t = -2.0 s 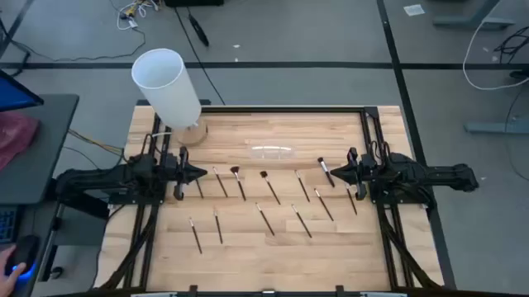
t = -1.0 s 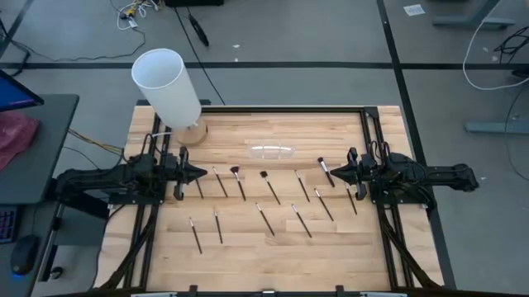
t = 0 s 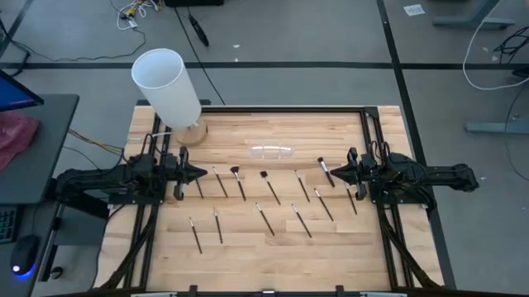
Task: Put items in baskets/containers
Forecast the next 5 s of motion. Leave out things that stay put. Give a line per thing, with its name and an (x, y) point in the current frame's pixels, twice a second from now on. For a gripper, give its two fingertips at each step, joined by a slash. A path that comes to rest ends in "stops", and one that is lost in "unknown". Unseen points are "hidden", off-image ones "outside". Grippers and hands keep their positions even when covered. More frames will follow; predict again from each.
robot's right gripper: (331, 172)/(331, 172) (331, 172)/(331, 172) (340, 163)/(340, 163) (343, 143)/(343, 143) (314, 154)/(314, 153) (282, 178)/(284, 173) (266, 198)/(273, 188) (264, 187)/(271, 179) (267, 187)/(270, 184) (269, 187)/(269, 187) (268, 189)/(268, 188)

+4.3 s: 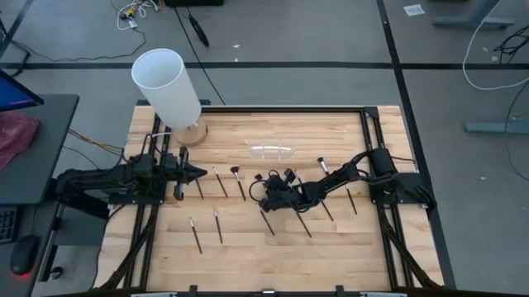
round-headed makeup brush: (269, 188) (270, 192) (271, 195) (271, 199) (268, 204) (266, 208) (264, 213) (265, 218) (265, 219) (266, 220) (263, 208)
robot's left gripper: (207, 172)/(207, 173) (207, 172)/(207, 173) (207, 173)/(207, 173) (207, 172)/(207, 173) (207, 173)/(207, 173) (203, 178)/(203, 178) (218, 196)/(216, 203) (249, 205)/(243, 220) (257, 218)/(251, 229) (254, 224)/(253, 225) (253, 219)/(252, 219)
robot's right gripper: (268, 188)/(270, 186) (269, 188)/(269, 188) (267, 189)/(267, 189) (265, 193)/(265, 193) (267, 190)/(267, 190) (262, 199)/(262, 199) (256, 213)/(256, 213) (257, 218)/(257, 218) (258, 219)/(258, 219) (258, 221)/(258, 221) (265, 208)/(264, 203)

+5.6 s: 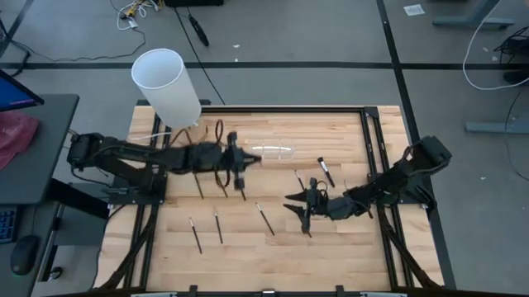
round-headed makeup brush: (259, 162) (250, 133) (248, 134) (253, 136) (253, 138) (249, 143) stops
robot's left gripper: (260, 157)/(261, 157) (251, 128)/(252, 129) (249, 129)/(249, 130) (254, 133)/(255, 134) (254, 133)/(255, 135) (251, 128)/(255, 134) (249, 134)/(251, 143) (237, 176)/(237, 182) (228, 187)/(228, 191) stops
robot's right gripper: (283, 204)/(285, 197) (279, 208)/(280, 202) (277, 202)/(279, 197) (277, 200)/(278, 195) (277, 200)/(278, 195) (277, 200)/(278, 195) (276, 198)/(278, 193) (276, 198)/(278, 193) (276, 210)/(279, 203) (297, 230)/(304, 219) (296, 223)/(302, 216)

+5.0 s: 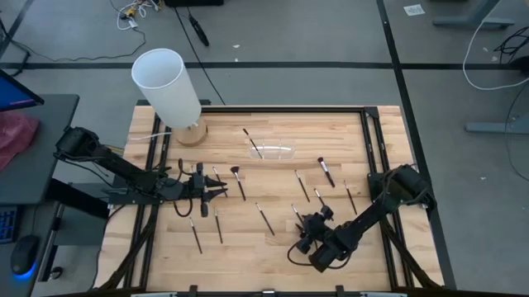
thin makeup brush: (302, 221) (302, 221) (303, 220) (304, 219) (293, 223) (275, 225) (269, 228) (268, 231) (268, 230) (266, 227) (264, 213)
robot's left gripper: (227, 184)/(228, 189) (227, 184)/(228, 189) (227, 184)/(228, 189) (227, 184)/(228, 189) (229, 190)/(229, 195) (234, 211)/(233, 216) (258, 225)/(255, 233) (256, 224)/(251, 238) (260, 226)/(258, 233) (260, 228)/(260, 229) (262, 208)/(262, 209)
robot's right gripper: (296, 223)/(302, 216) (297, 216)/(303, 211) (297, 214)/(301, 210) (300, 213)/(300, 212) (289, 222)/(289, 222) (263, 223)/(263, 222) (259, 229)/(259, 228) (260, 230)/(260, 229) (260, 229)/(260, 229) (260, 227)/(260, 223) (270, 219)/(274, 206)

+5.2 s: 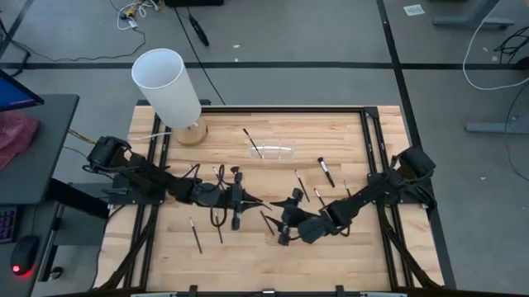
thin makeup brush: (264, 205) (264, 205) (265, 205) (272, 182) (281, 152) (287, 142) stops
robot's left gripper: (263, 203)/(263, 204) (262, 203)/(262, 204) (263, 203)/(263, 205) (253, 193)/(253, 204) stops
robot's right gripper: (266, 215)/(270, 203) (262, 206)/(264, 201) (260, 205)/(261, 205) (266, 189)/(266, 188) (278, 140)/(279, 140) (281, 136)/(281, 136) (284, 139)/(285, 139) (285, 142)/(286, 141) (285, 142)/(289, 138) (281, 136)/(286, 132) (274, 184)/(276, 180)

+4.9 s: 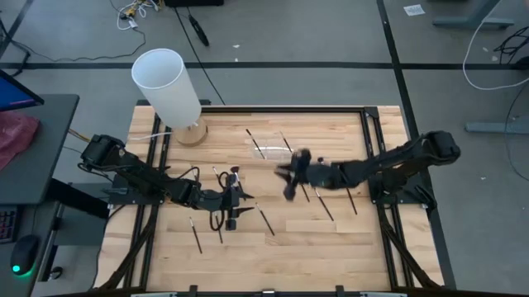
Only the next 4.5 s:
robot's left gripper: (254, 198)/(254, 208) (229, 185)/(232, 193) (195, 179)/(202, 184) (183, 173)/(196, 177) (191, 172)/(200, 175) (197, 176)/(199, 176) (201, 179)/(201, 179) (208, 182)/(208, 182) (205, 187)/(208, 192) (198, 181)/(203, 189)
robot's right gripper: (274, 171)/(277, 167) (269, 209)/(270, 205) (265, 205)/(266, 201) (265, 203)/(266, 200) stops

